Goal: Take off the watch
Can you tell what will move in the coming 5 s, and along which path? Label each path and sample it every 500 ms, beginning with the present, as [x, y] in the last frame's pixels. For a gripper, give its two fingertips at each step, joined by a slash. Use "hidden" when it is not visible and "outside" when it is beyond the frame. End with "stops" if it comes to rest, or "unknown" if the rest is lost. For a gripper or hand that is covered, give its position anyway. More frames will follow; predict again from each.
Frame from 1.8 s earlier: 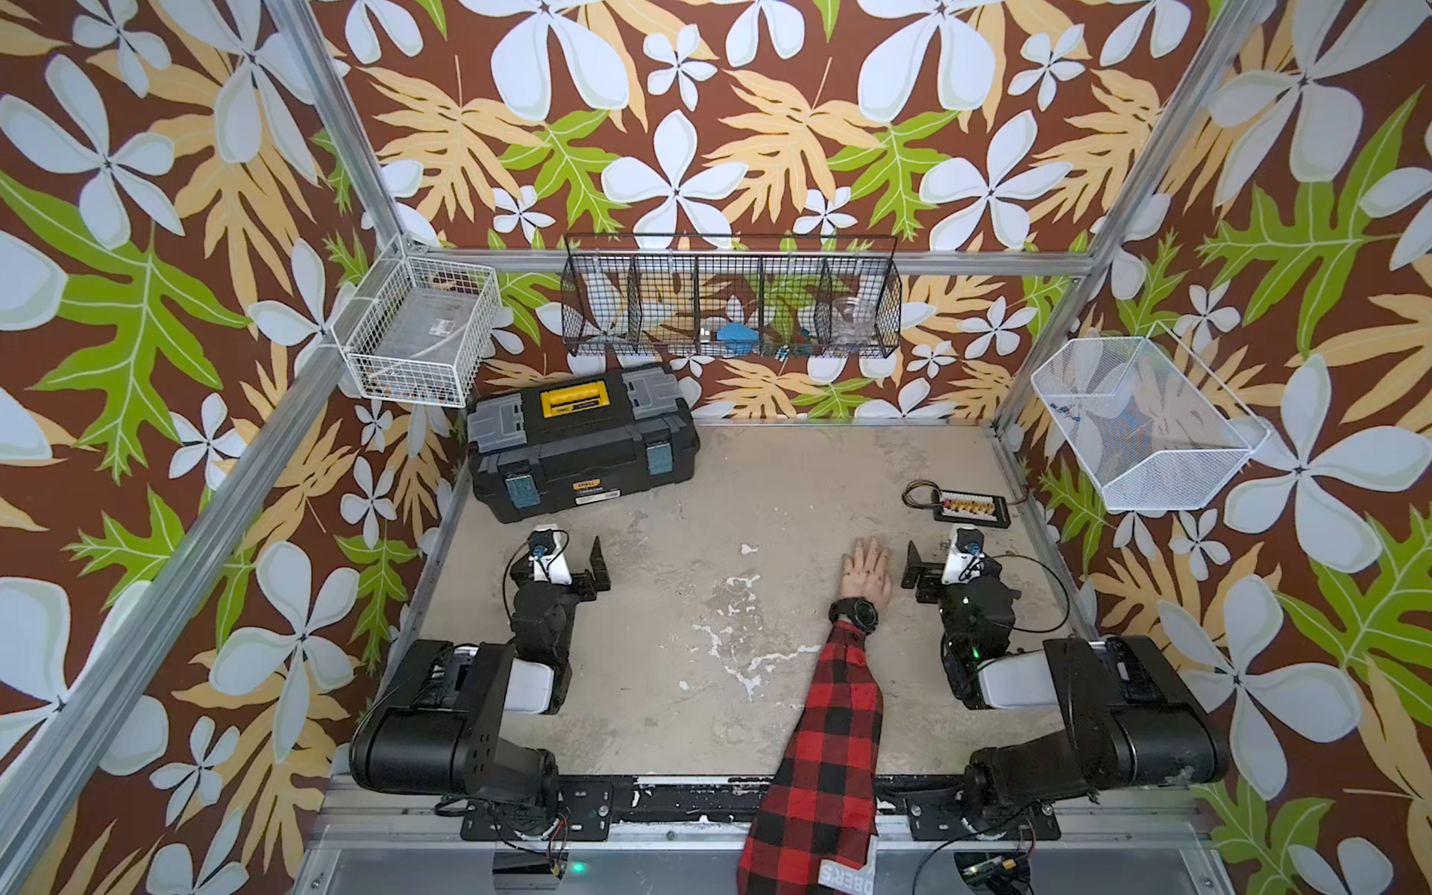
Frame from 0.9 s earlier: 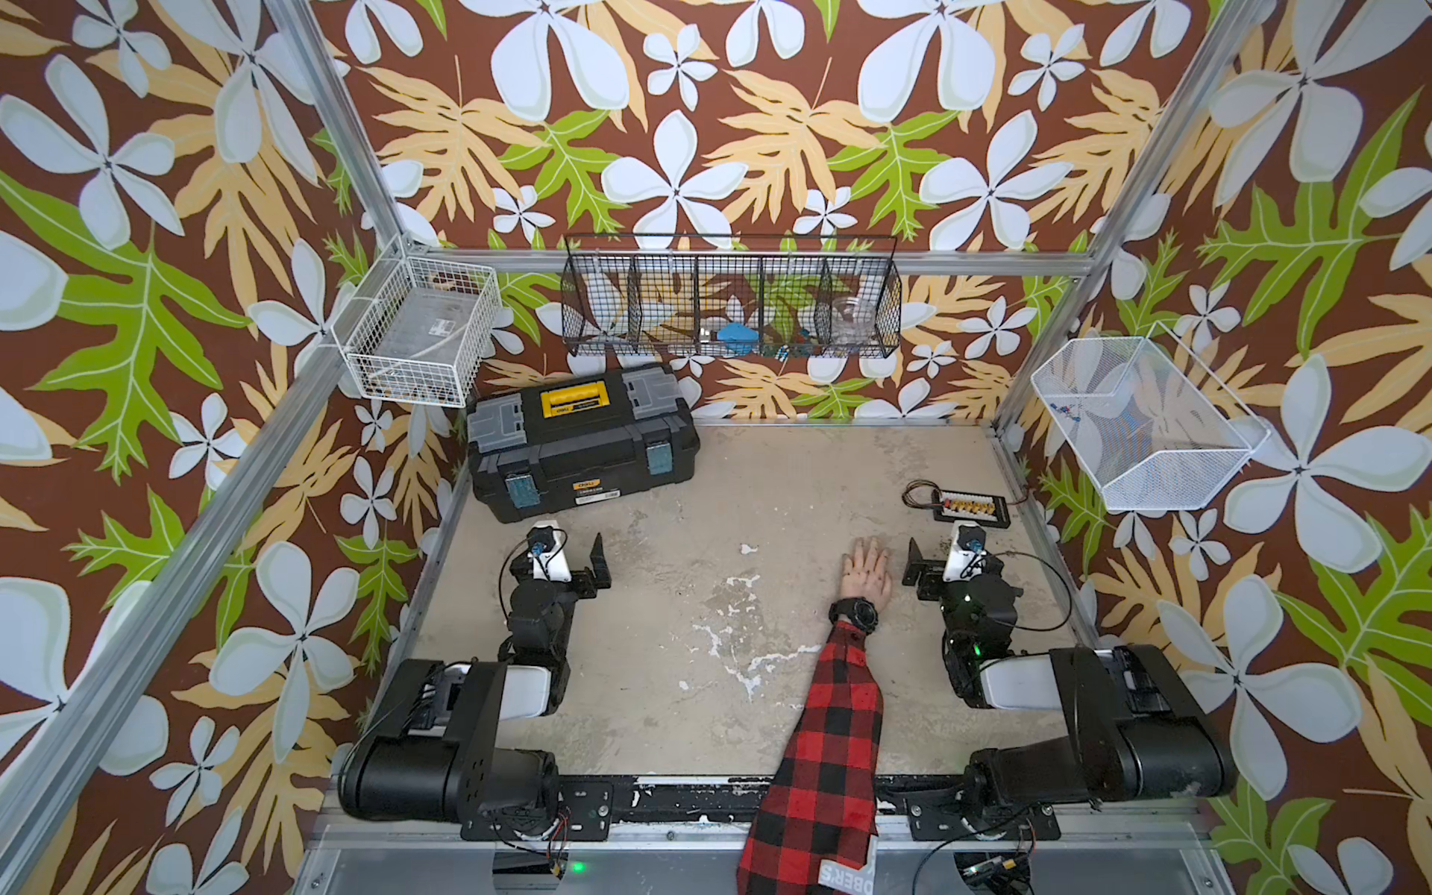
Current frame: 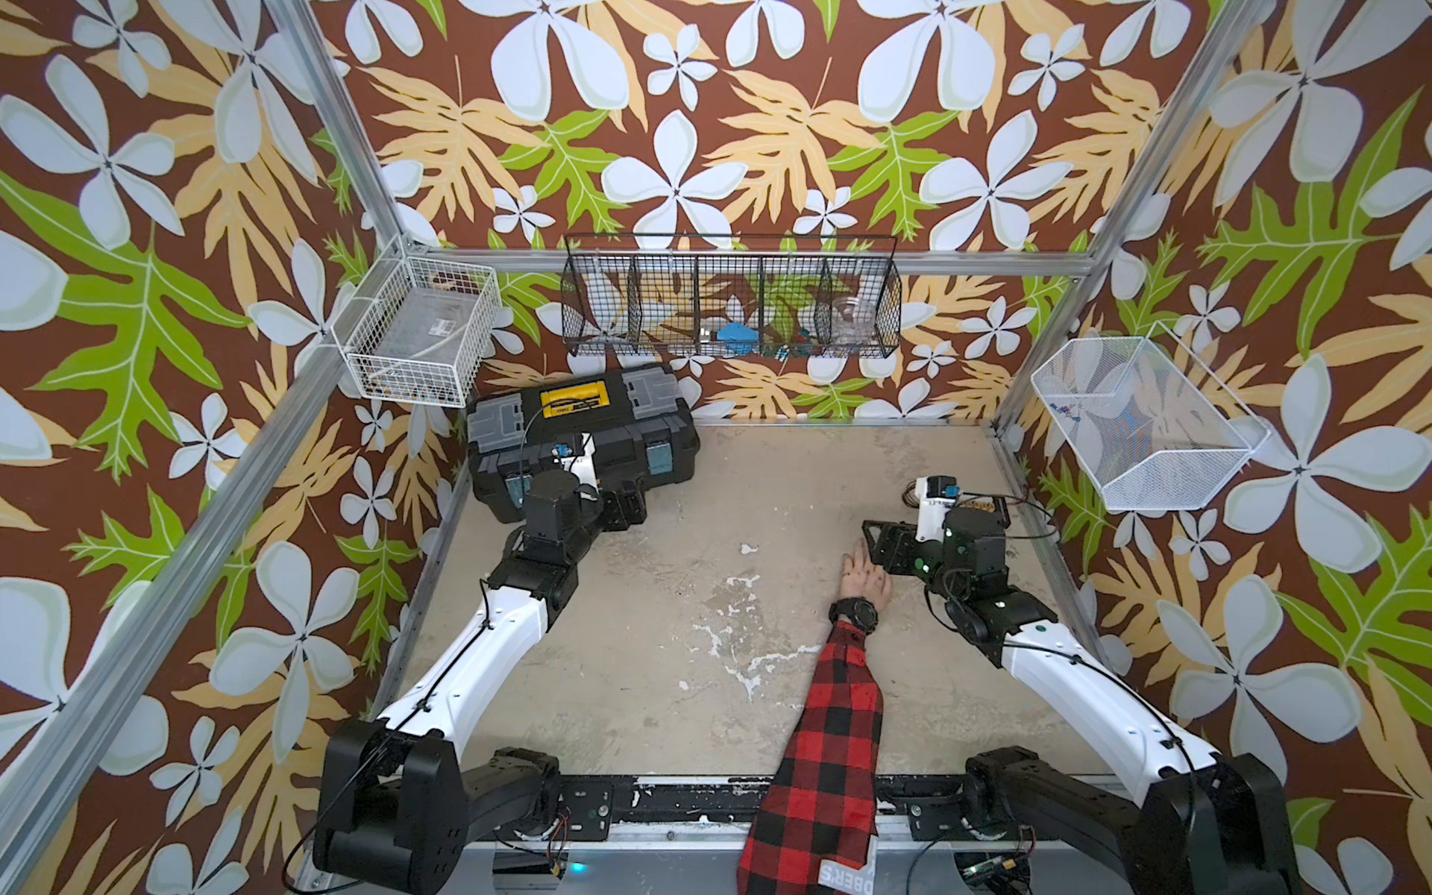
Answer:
black wristwatch: [852, 613] [852, 613] [833, 609] [813, 606] hidden hidden hidden hidden hidden hidden hidden
mannequin arm in red plaid sleeve: [826, 741] [826, 741] [818, 739] [811, 737] [804, 735] [797, 734] [790, 732] stops
robot's left gripper: [596, 481]/[644, 477] [597, 495]/[647, 495] [599, 498]/[649, 499] [599, 500]/[650, 500] [602, 501]/[652, 500] [640, 527]/[686, 522] [721, 575]/[767, 566] [752, 619]/[801, 613] [759, 634]/[796, 632] [763, 634]/[789, 634] [761, 620]/[785, 622]
robot's right gripper: [866, 523]/[901, 528] [842, 599]/[884, 603] [833, 644]/[875, 650] [813, 634]/[845, 636] [756, 628]/[787, 625] [765, 587]/[806, 588] [850, 561]/[889, 573] [857, 566]/[896, 578] [857, 570]/[895, 581] [852, 576]/[887, 586] [823, 581]/[844, 589]

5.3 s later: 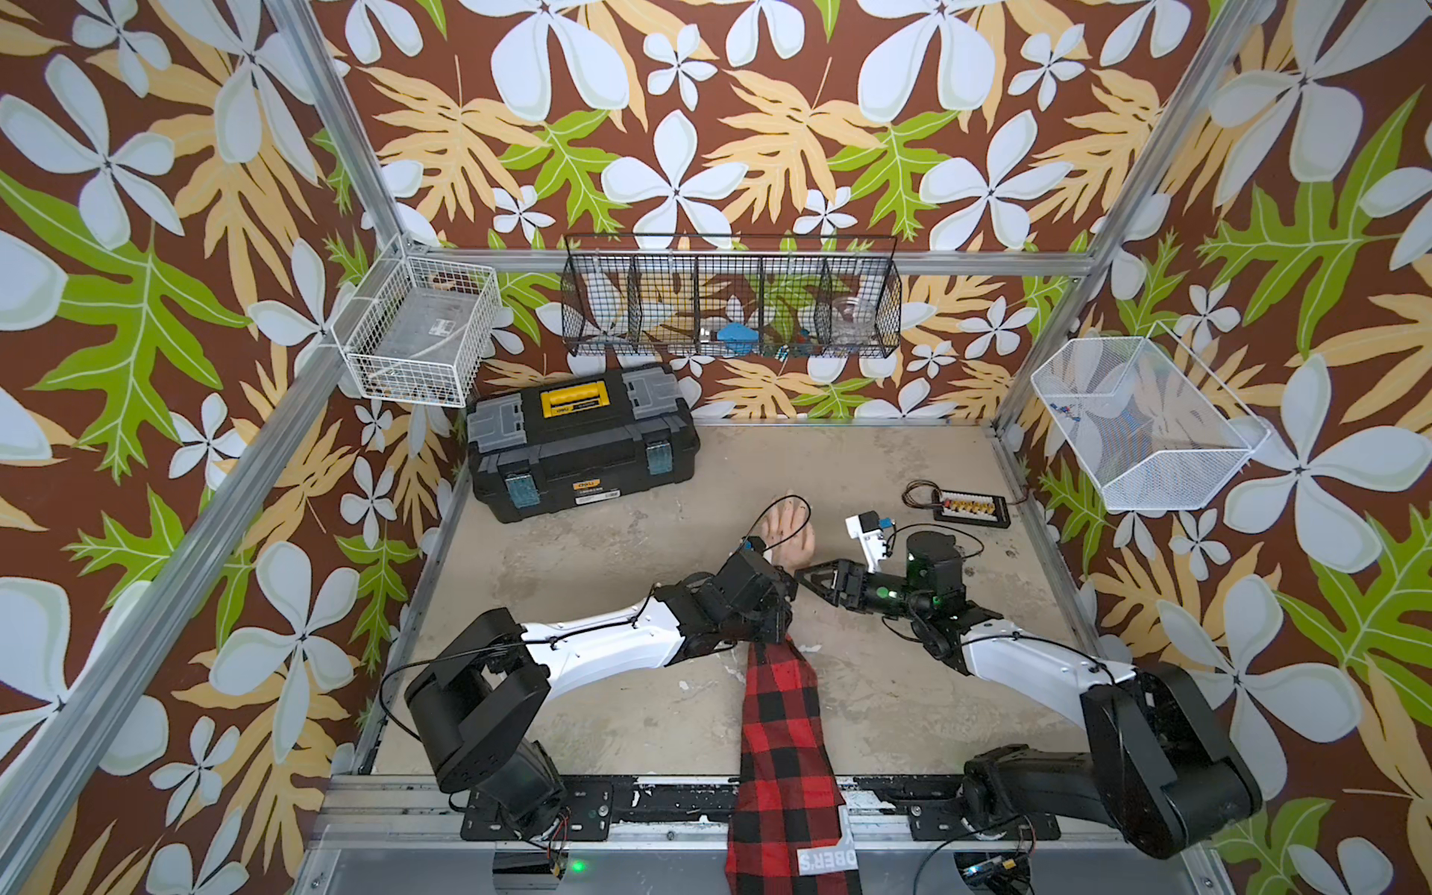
black wristwatch: [774, 586] [774, 584] [774, 582] [779, 586] [801, 591] [805, 602] [796, 598] [783, 603] [767, 608] stops
mannequin arm in red plaid sleeve: [785, 720] [785, 720] [785, 720] [788, 720] [805, 723] [814, 725] [810, 725] [802, 725] stops
robot's left gripper: [767, 615]/[791, 617] [769, 616]/[793, 618] [768, 617]/[792, 619] [764, 614]/[797, 617] [732, 568]/[769, 568] [664, 551]/[700, 548] [649, 556]/[688, 554] [639, 556]/[679, 554] [634, 554]/[675, 552] [670, 565]/[702, 561] [711, 577]/[736, 572]
robot's right gripper: [796, 574]/[811, 581] [777, 556]/[785, 567] [771, 558]/[776, 567] [773, 559]/[778, 565] [794, 564]/[806, 567] [795, 577]/[811, 575] [786, 575]/[803, 568] [754, 577]/[780, 565] [714, 586]/[747, 580] [770, 578]/[797, 579] [781, 634]/[800, 635]

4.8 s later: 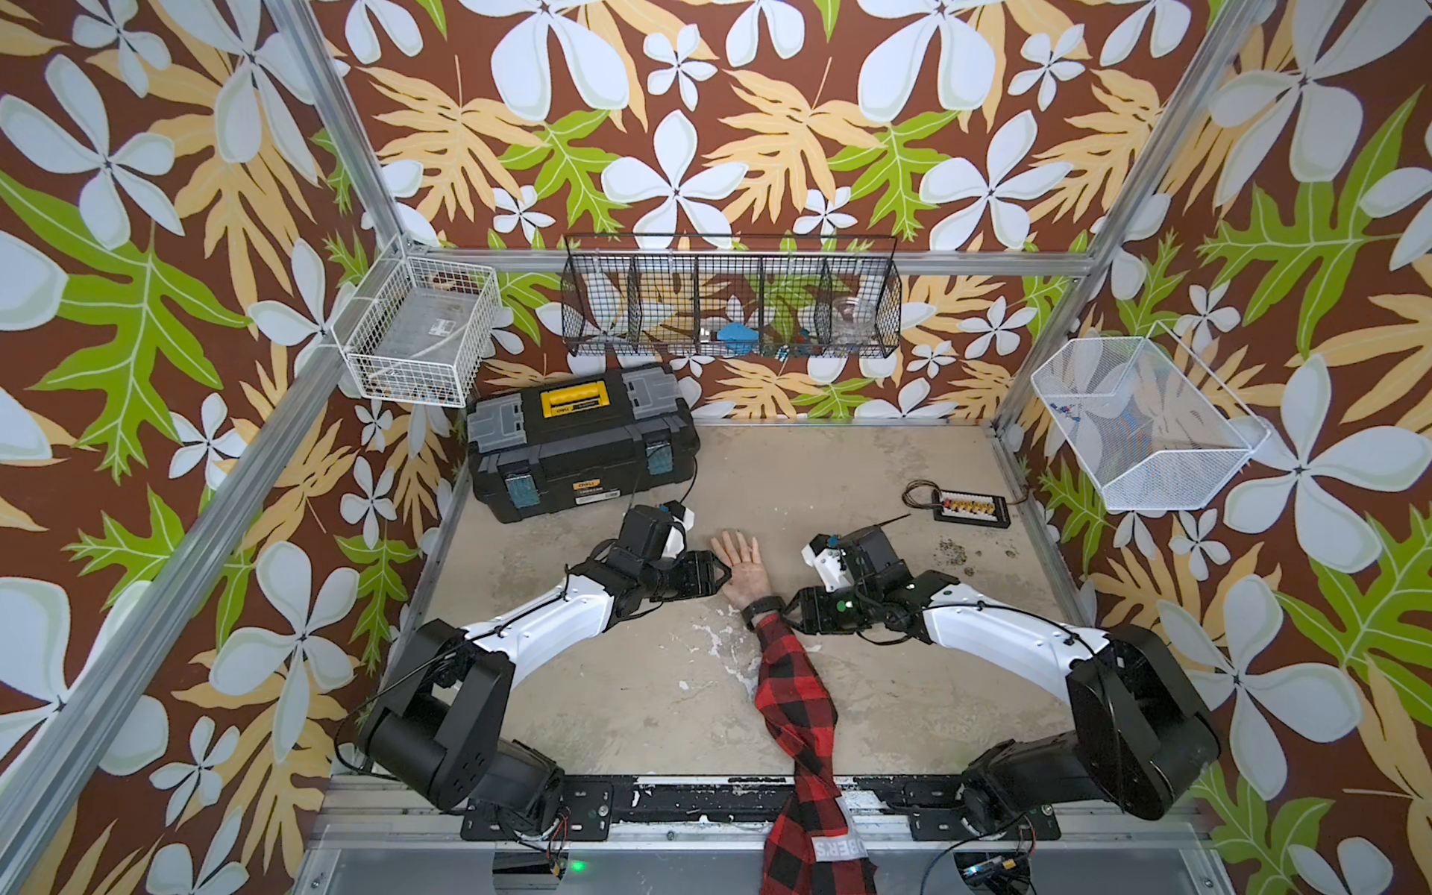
robot's left gripper: [704, 579]/[731, 574] [723, 570]/[746, 565] [727, 566]/[749, 561] [714, 569]/[737, 565] [720, 591]/[741, 588] [720, 597]/[740, 593] [719, 597]/[739, 593] [719, 596]/[739, 593] [740, 565]/[761, 581] [754, 576]/[765, 600] [761, 587]/[770, 612]
robot's right gripper: [780, 619]/[802, 620] [768, 649]/[786, 650] [777, 615]/[794, 620] [768, 606]/[781, 611] stops

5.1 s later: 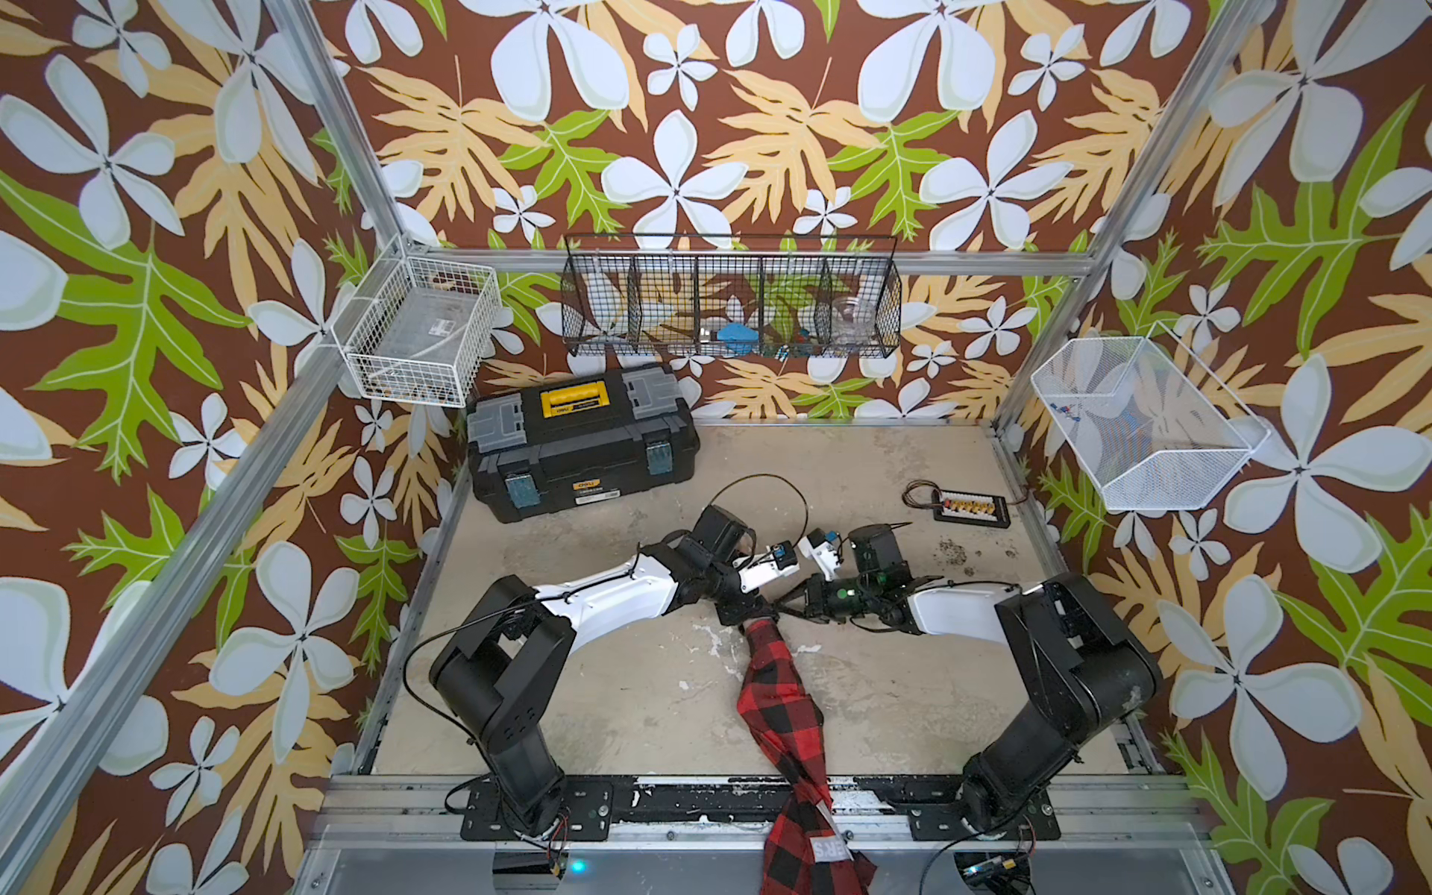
robot's left gripper: [762, 586]/[771, 612] [764, 595]/[770, 618] [764, 603]/[768, 616] [763, 600]/[767, 612] [755, 569]/[770, 598] [769, 537]/[799, 552] [767, 579]/[801, 598] [741, 582]/[770, 598] [744, 591]/[758, 597] [750, 593]/[751, 594] [732, 596]/[734, 596]
robot's right gripper: [774, 607]/[775, 607] [774, 607]/[775, 607] [773, 606]/[776, 607] [775, 612]/[780, 613] [784, 609]/[791, 611] [812, 594]/[819, 598] [847, 582]/[854, 587] [847, 582]/[854, 586] [848, 584]/[855, 587] [844, 590]/[850, 593] [806, 601]/[813, 602]

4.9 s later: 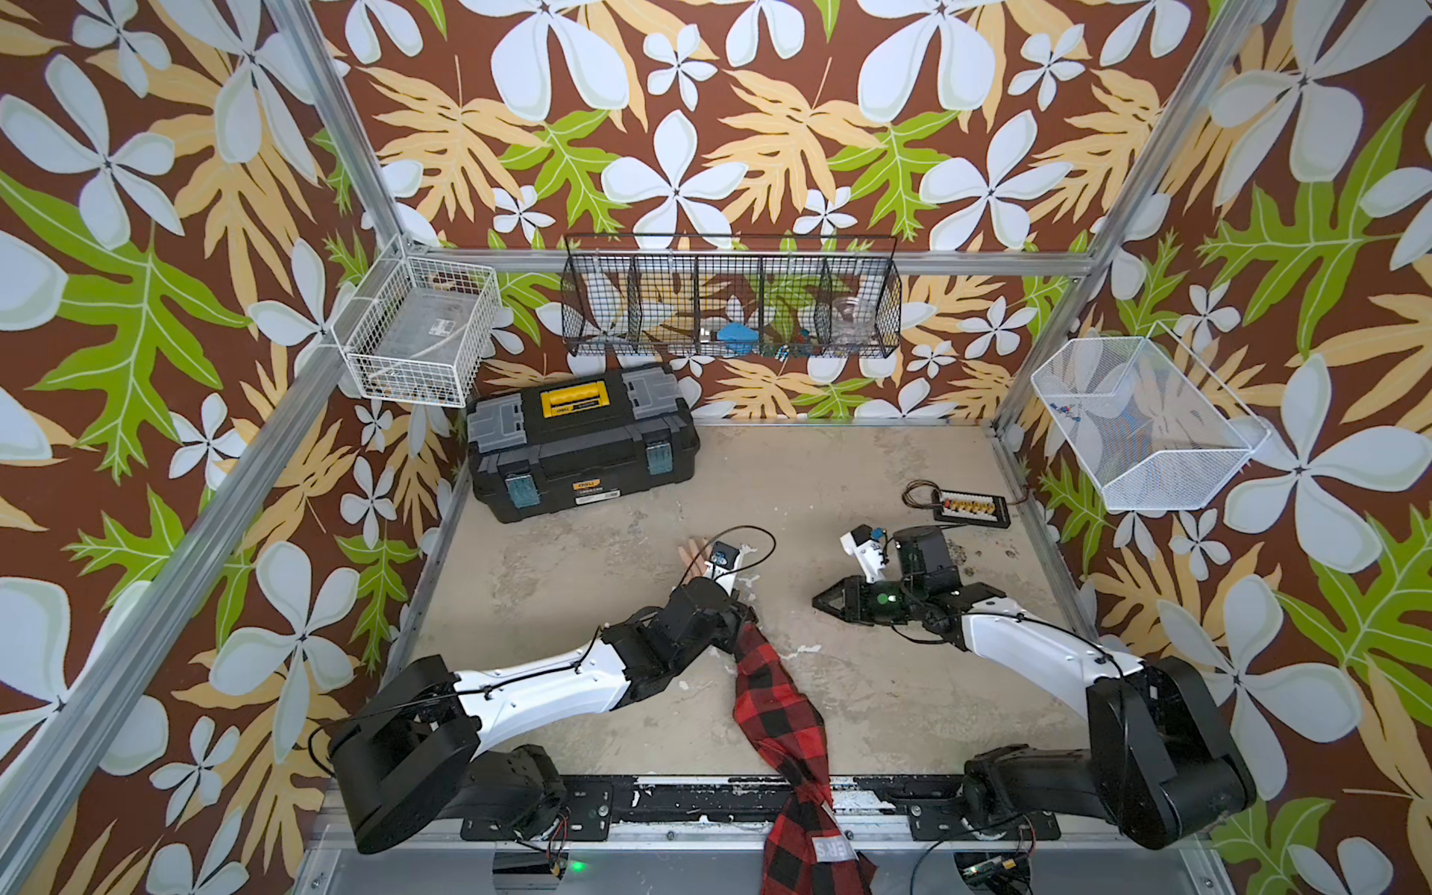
robot's left gripper: [736, 594]/[738, 595] [720, 607]/[722, 608] [715, 610]/[717, 611] [711, 613]/[713, 614] [721, 614]/[723, 615] [741, 600]/[743, 601] [728, 610]/[729, 611] [725, 609]/[727, 610] [714, 610]/[715, 611] [702, 628]/[703, 628] [705, 629]/[706, 630]
robot's right gripper: [813, 602]/[819, 604] [760, 607]/[780, 604] [737, 616]/[750, 614] [722, 619]/[742, 614] [742, 637]/[757, 635] [751, 646]/[764, 646] [741, 615]/[743, 615] [730, 623]/[731, 623] [730, 627]/[730, 627] [730, 627]/[730, 627] [729, 616]/[730, 616]

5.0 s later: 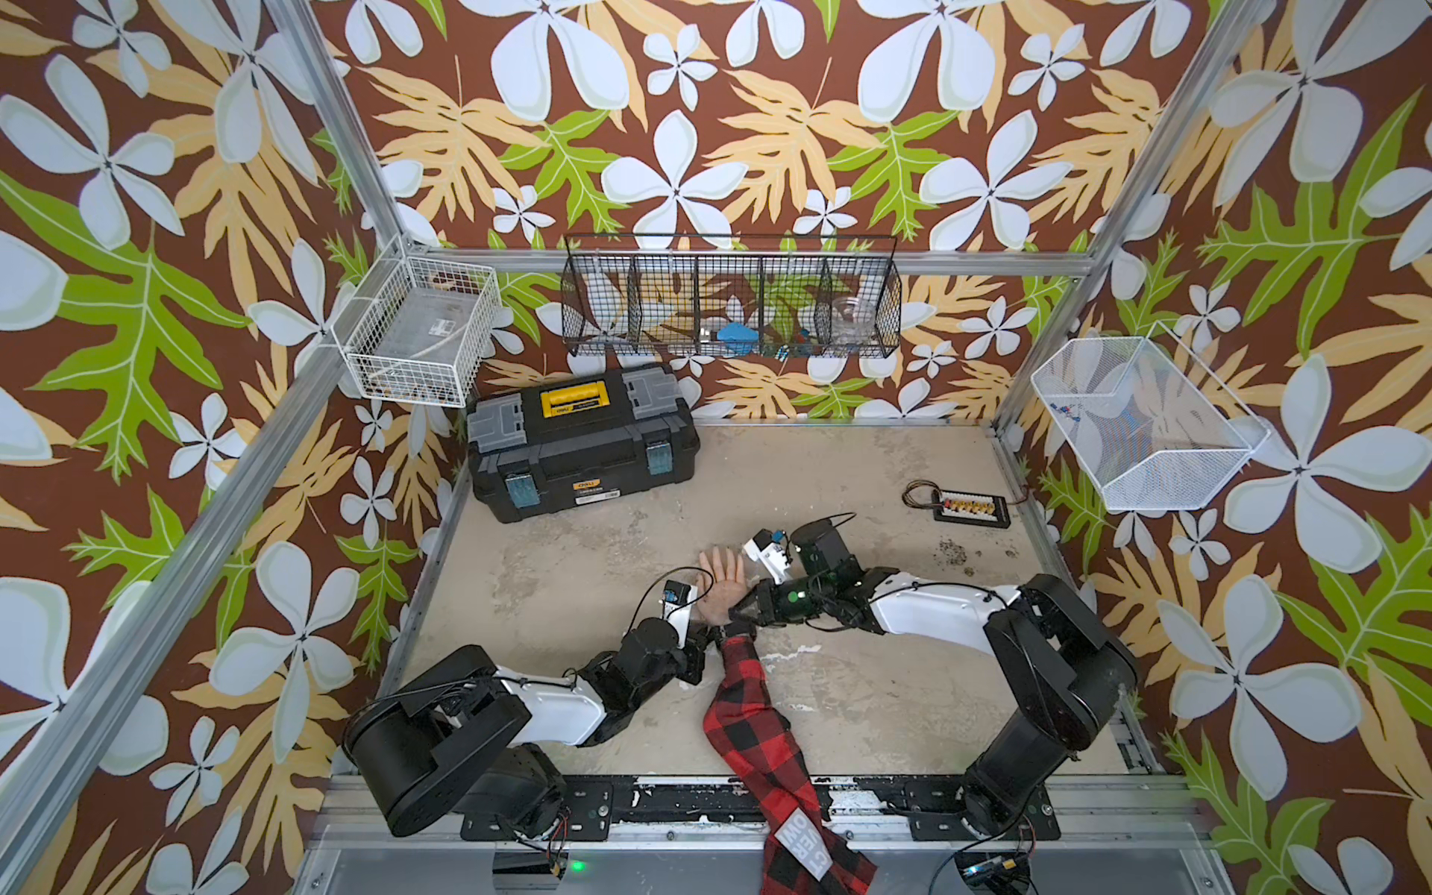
robot's left gripper: [705, 629]/[706, 630] [708, 631]/[710, 631] [708, 631]/[709, 632] [706, 632]/[707, 632] [704, 631]/[706, 632] [704, 631]/[706, 632] [704, 631]/[705, 631] [704, 625]/[706, 626] [698, 582]/[728, 594] [679, 604]/[701, 609] [693, 623]/[709, 627]
robot's right gripper: [729, 616]/[730, 616] [719, 610]/[746, 605] [717, 625]/[764, 609] [720, 625]/[768, 609] [723, 627]/[769, 611] [718, 631]/[764, 616] [730, 624]/[774, 608] [738, 620]/[781, 606] [744, 597]/[787, 586] [722, 609]/[757, 601] [727, 620]/[738, 618]

